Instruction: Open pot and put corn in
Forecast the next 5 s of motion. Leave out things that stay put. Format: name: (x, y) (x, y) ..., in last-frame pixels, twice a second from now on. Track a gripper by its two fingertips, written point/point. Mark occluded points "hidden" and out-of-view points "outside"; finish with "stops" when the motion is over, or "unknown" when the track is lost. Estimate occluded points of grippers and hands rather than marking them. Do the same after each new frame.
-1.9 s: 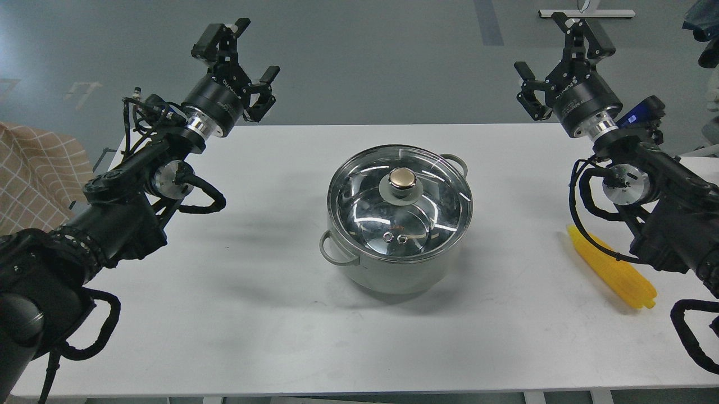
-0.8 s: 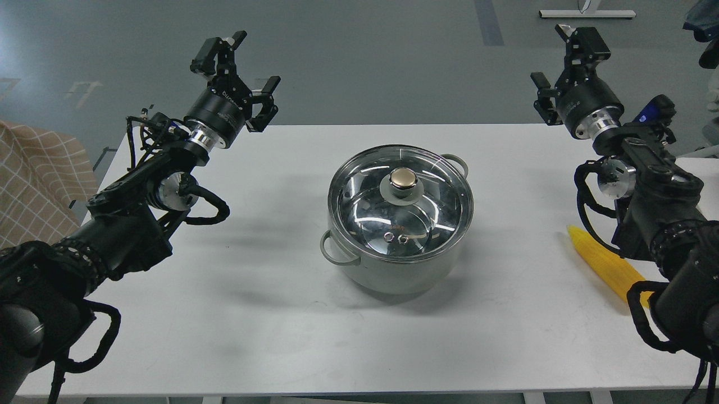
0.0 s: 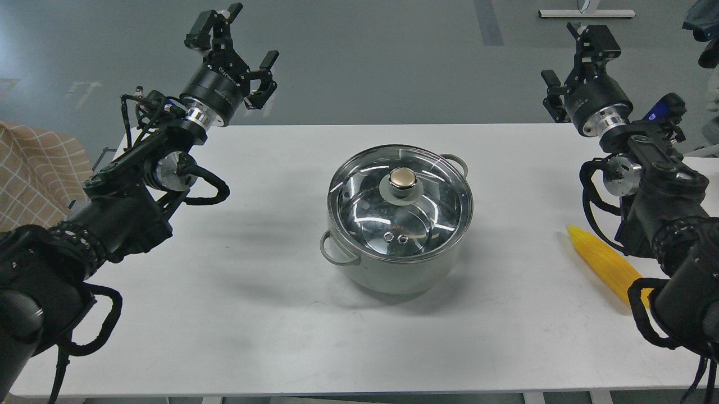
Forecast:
glass pot lid: (400, 202) (400, 202) (400, 202) (400, 202) (400, 202) (400, 202) (400, 202) (400, 202) (403, 200) (377, 139) (209, 168)
robot's left gripper: (237, 9)/(272, 52) outside/(250, 24) outside/(254, 41) outside/(262, 39) outside/(327, 11) (465, 127)/(437, 87) (443, 178)/(420, 138) (426, 197)/(404, 161) (419, 181)/(419, 181) (395, 119)/(395, 119) (216, 141)/(216, 140)
robot's right gripper: (569, 28)/(544, 72) (521, 5)/(502, 53) (522, 7)/(502, 55) (542, 19)/(521, 65) (563, 27)/(542, 73) (641, 37)/(610, 82) (634, 52)/(603, 95) (632, 55)/(602, 98) (630, 63)/(601, 106) (626, 64)/(597, 106) (618, 71)/(590, 113)

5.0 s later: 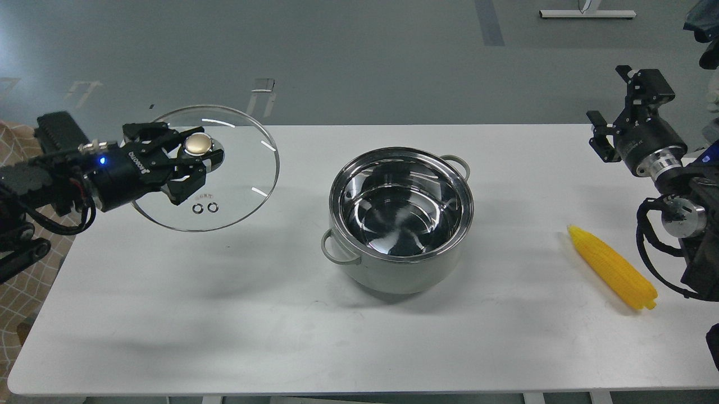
glass pot lid: (204, 168) (197, 197) (189, 225) (184, 240) stops
yellow corn cob: (613, 267) (613, 267) (613, 267) (613, 267) (613, 267) (613, 267) (613, 267) (613, 267) (614, 266) (597, 197) (508, 136)
robot's left gripper: (214, 144)/(214, 143) (186, 204)/(186, 204) (201, 224)/(169, 214) (200, 213)/(165, 203) (125, 5)/(120, 39) outside outside outside outside stops
robot's right gripper: (618, 71)/(590, 113) (609, 77)/(582, 118) (608, 80)/(582, 121) (610, 81)/(583, 122) (606, 58)/(590, 102) (567, 106)/(592, 128) (598, 235)/(636, 220) (596, 264)/(632, 245) (595, 266)/(605, 260) (587, 225)/(593, 221) (462, 131)/(468, 125)

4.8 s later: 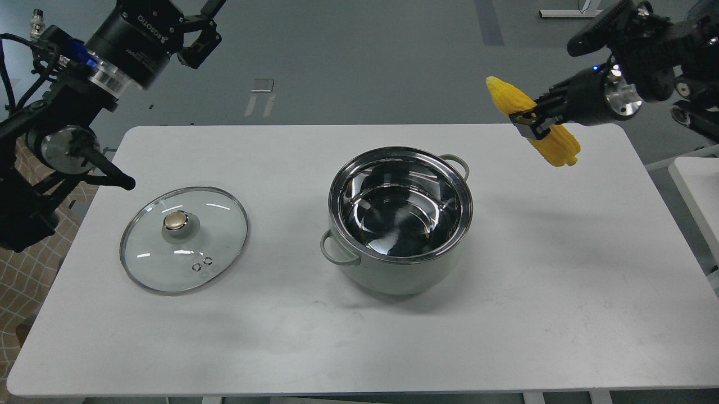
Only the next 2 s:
yellow corn cob: (534, 121) (465, 160) (410, 202) (406, 213) (406, 213)
robot's left gripper: outside outside outside outside outside/(236, 2)
robot's right gripper: (526, 130)/(532, 125) (407, 178)/(415, 165) (403, 204)/(418, 182) (394, 201)/(416, 174) (407, 21)/(443, 35)

